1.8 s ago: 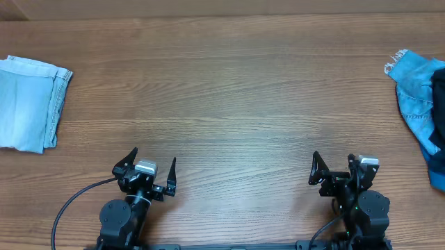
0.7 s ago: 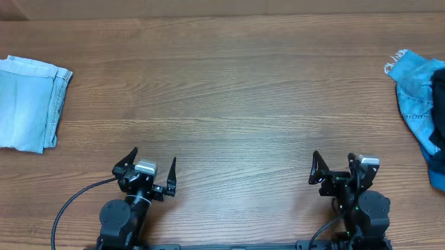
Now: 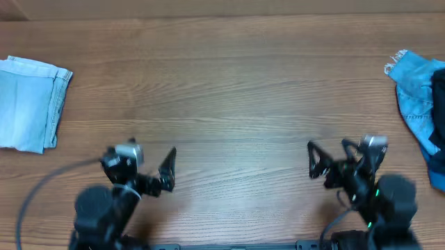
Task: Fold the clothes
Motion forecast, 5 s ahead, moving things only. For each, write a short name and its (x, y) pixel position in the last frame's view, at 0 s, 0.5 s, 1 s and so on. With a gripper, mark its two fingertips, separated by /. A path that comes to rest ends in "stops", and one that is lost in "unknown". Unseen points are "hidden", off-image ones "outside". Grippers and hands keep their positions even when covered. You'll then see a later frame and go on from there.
dark navy T-shirt: (439, 160) (439, 160) (439, 160) (439, 160) (439, 160) (439, 160) hidden (300, 64) (311, 70) (343, 77) (360, 71)
robot's left gripper: (134, 141)/(173, 149) (135, 88)/(175, 89) (145, 95)/(181, 95) (147, 98)/(182, 98) (147, 98)/(182, 98) (147, 98)/(182, 99) (147, 98)/(182, 99) (147, 104)/(182, 104) stops
robot's right gripper: (309, 145)/(342, 141) (320, 89)/(351, 102) outside outside outside outside outside (350, 33)/(350, 33) (348, 21)/(348, 21) outside outside

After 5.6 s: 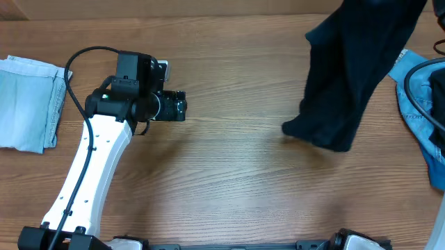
dark navy T-shirt: (355, 64) (321, 51) (185, 61) (212, 83) (250, 98) (261, 99) (261, 99) (251, 97) (224, 86) (200, 85) (201, 86)
robot's left gripper: (154, 105)/(184, 105) (157, 101)/(189, 103) (89, 80)/(134, 79) (88, 79)/(136, 76) (104, 89)/(146, 84) (169, 106)/(198, 102) (188, 109)/(213, 109) (200, 113)/(201, 113) (116, 46)/(116, 46) (119, 56)/(119, 56) (119, 59)/(119, 59)
robot's right gripper: outside outside outside (194, 17)/(194, 17) (322, 41)/(322, 41) (322, 51)/(323, 52) (322, 53)/(323, 53) (322, 53)/(323, 53) (328, 55)/(331, 56) (329, 61)/(341, 66) (250, 83)/(267, 82)

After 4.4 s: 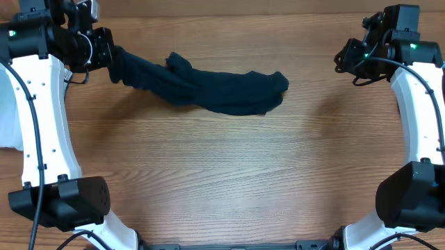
dark navy T-shirt: (200, 85) (200, 85) (203, 88) (207, 91) (212, 94) (216, 97) (219, 103) (222, 106) (222, 106) (222, 106) (227, 106)
robot's left gripper: (118, 54)/(118, 54) (119, 59)/(119, 59) (118, 59)/(120, 58) (116, 60)/(118, 59) (116, 60)/(118, 59) (115, 60)/(118, 59) (115, 63)/(120, 61) (115, 71)/(124, 68) (181, 116)/(194, 119) (174, 120)/(189, 125) (178, 134)/(179, 135)
robot's right gripper: (335, 60)/(343, 63) (257, 80)/(274, 78) (262, 114)/(276, 113) (274, 106)/(293, 106) (264, 76)/(287, 78) (279, 96)/(284, 96) (311, 109)/(313, 110) (310, 125)/(327, 127) (302, 107)/(327, 112) stops

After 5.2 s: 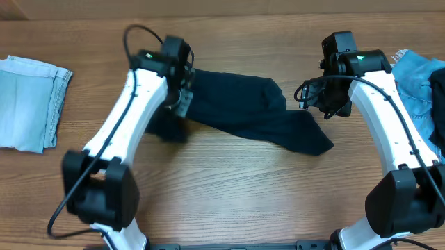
dark navy T-shirt: (229, 107) (229, 109) (230, 113) (230, 111) (229, 106) (226, 107) (223, 112) (224, 117) (230, 122) (235, 127) (237, 127)
robot's left gripper: (172, 112)/(172, 112) (156, 112)/(156, 112) (162, 136)/(163, 136) (168, 137)/(170, 137) (168, 137)/(170, 137) (167, 137)/(171, 137) (167, 135)/(172, 136) (167, 134)/(173, 135) (166, 132)/(175, 133) (166, 132)/(175, 133) (166, 118)/(183, 121)
robot's right gripper: (303, 106)/(329, 111) (292, 99)/(320, 103) (271, 108)/(294, 110) (254, 104)/(255, 104) (289, 67)/(290, 67) (293, 84)/(303, 86) (287, 108)/(302, 113) (296, 127)/(296, 127) (322, 149)/(325, 150) (335, 163)/(352, 169) (303, 100)/(318, 105)

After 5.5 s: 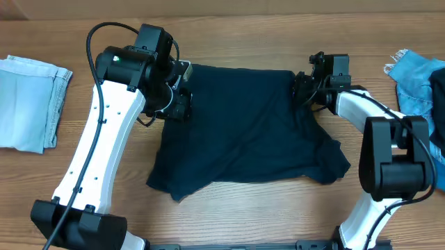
dark navy T-shirt: (240, 127) (254, 122) (259, 121) (259, 121) (259, 121) (259, 121) (258, 118) (254, 114) (252, 112) (250, 111) (245, 107)
robot's left gripper: (172, 113)/(189, 115) (173, 108)/(192, 111) (172, 86)/(196, 90) (167, 62)/(190, 64) (191, 72)/(198, 72) (199, 88)/(206, 90) (197, 99)/(204, 101) (130, 73)/(139, 72) (183, 84)/(191, 85) (200, 105)/(209, 108) (155, 78)/(166, 77)
robot's right gripper: (292, 85)/(303, 87) (345, 57)/(346, 58) (340, 57)/(360, 66) (308, 67)/(324, 76) (303, 71)/(319, 79) (302, 74)/(318, 82) (303, 74)/(319, 82) (304, 82)/(321, 91) (312, 110)/(314, 111) (295, 124)/(296, 125) (285, 95)/(298, 99)

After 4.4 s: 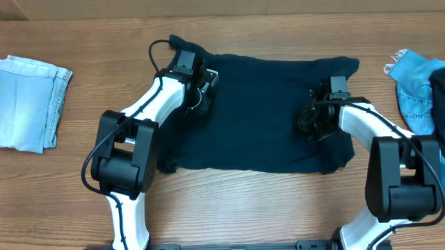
dark navy T-shirt: (252, 112) (245, 107) (245, 107) (246, 108) (246, 109) (246, 111) (245, 118) (245, 121) (245, 121) (246, 122) (252, 125)
robot's left gripper: (201, 106)/(209, 109) (166, 79)/(177, 79) (165, 91)/(176, 90) (175, 120)/(189, 121) (187, 160)/(200, 165) (195, 196)/(201, 197) (193, 208)/(200, 208) stops
robot's right gripper: (295, 128)/(296, 129) (290, 97)/(296, 99) (292, 111)/(313, 118) (309, 128)/(332, 140) (308, 128)/(332, 141) (308, 127)/(332, 140) (323, 137)/(341, 146) (345, 159)/(345, 159) (319, 128)/(320, 128) (312, 124)/(325, 131) (355, 157)/(355, 157)

